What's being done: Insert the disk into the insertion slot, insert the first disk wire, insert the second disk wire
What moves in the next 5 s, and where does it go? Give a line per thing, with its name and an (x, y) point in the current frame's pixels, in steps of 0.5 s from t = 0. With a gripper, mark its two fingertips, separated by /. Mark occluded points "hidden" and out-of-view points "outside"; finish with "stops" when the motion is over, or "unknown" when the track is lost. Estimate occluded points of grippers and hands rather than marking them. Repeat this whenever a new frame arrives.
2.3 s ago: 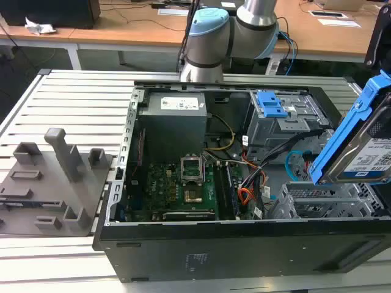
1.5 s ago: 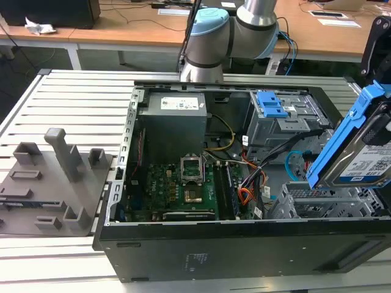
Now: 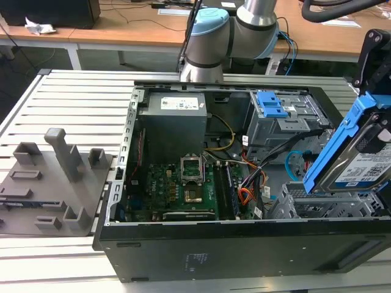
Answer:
hard disk in blue caddy: (368, 148) (366, 150) (365, 152) (363, 154) (361, 156) (359, 158) (358, 160) (353, 158) (348, 155) (344, 160) (342, 164)
gripper: (353, 131)/(365, 148) (351, 134)/(363, 151) (349, 136)/(361, 153) (348, 138)/(359, 155) (346, 141)/(357, 157) (344, 144)/(355, 160) (341, 147)/(352, 164) (335, 142)/(345, 158) (331, 141)/(341, 157) (328, 146)/(337, 162) (326, 149)/(335, 164)

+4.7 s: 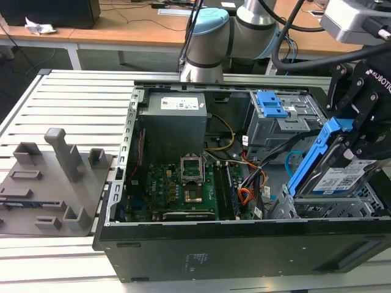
hard disk in blue caddy: (343, 162) (341, 165) (340, 166) (339, 167) (338, 169) (337, 171) (330, 181) (319, 196) (309, 211) stops
gripper: (327, 147)/(336, 163) (326, 150)/(334, 165) (324, 151)/(333, 167) (324, 153)/(332, 168) (323, 154)/(331, 169) (321, 156)/(330, 171) (320, 158)/(328, 174) (318, 161)/(326, 176) (317, 159)/(327, 178) (319, 163)/(325, 174) (322, 168)/(322, 169)

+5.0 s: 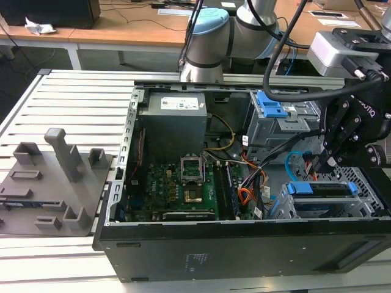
gripper: (322, 168)/(322, 169) (327, 168)/(327, 168) (346, 166)/(347, 167) (345, 168)/(345, 169) (344, 170)/(345, 170) (342, 172)/(343, 173) (341, 175)/(341, 176) (341, 177)/(341, 177) (340, 177)/(341, 177) (341, 177)/(341, 177) (338, 173)/(343, 181)

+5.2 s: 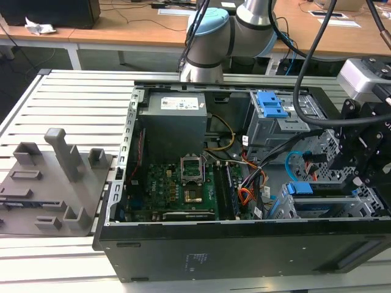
gripper: (336, 168)/(346, 186) (334, 163)/(348, 187) (331, 158)/(344, 180) (330, 156)/(343, 178) (329, 156)/(342, 178) (328, 157)/(343, 179) (327, 157)/(343, 179) (327, 157)/(343, 179) (327, 157)/(342, 180) stops

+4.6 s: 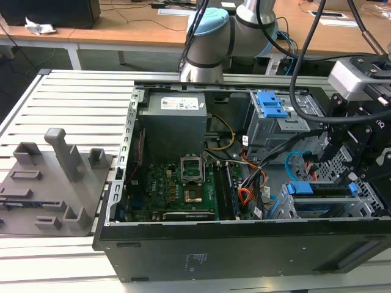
gripper: (326, 159)/(341, 181) (325, 160)/(340, 182) (324, 161)/(339, 183) (323, 162)/(339, 184) (322, 161)/(337, 183) (324, 157)/(340, 179) (321, 150)/(336, 171) (314, 148)/(328, 168) (313, 149)/(327, 169) (316, 154)/(323, 165) (318, 158)/(321, 161)

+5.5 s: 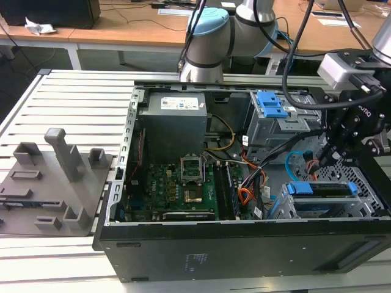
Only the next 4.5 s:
multicolored power wire with black connector: (314, 167) (316, 170) (318, 172) (319, 175) stops
gripper: (324, 158)/(326, 161) (328, 164)/(330, 168) (331, 170)/(333, 173) (333, 175)/(336, 178) (335, 179)/(338, 182) (334, 180)/(336, 184) (332, 177)/(334, 181) stops

